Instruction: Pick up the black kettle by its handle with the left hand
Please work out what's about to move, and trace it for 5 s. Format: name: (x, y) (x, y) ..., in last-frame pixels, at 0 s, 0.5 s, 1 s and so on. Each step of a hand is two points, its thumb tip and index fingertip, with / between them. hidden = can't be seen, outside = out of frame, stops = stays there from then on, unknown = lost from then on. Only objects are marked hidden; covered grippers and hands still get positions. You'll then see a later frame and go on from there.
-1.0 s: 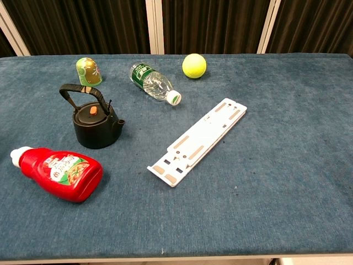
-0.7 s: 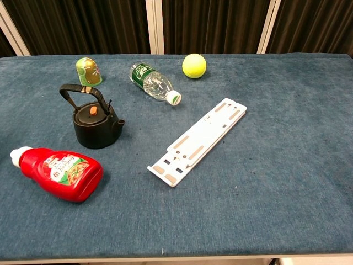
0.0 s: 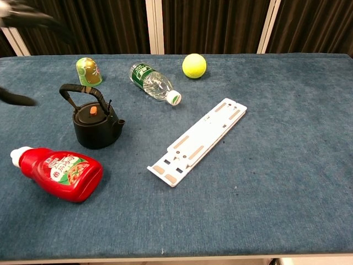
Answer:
black kettle: (95, 120) (95, 120) (95, 120) (95, 120) (96, 121) (97, 122) (98, 123) (78, 103) (59, 96) (48, 96) (42, 95)
left robot hand: (35, 103)/(72, 41) (85, 116)/(97, 85) (84, 119)/(86, 94) (83, 125)/(75, 104) (91, 130)/(74, 106) (102, 135)/(74, 106) (120, 97)/(72, 100) (106, 69)/(52, 76) (91, 65)/(37, 67) (77, 71)/(30, 65) (66, 73)/(25, 64)

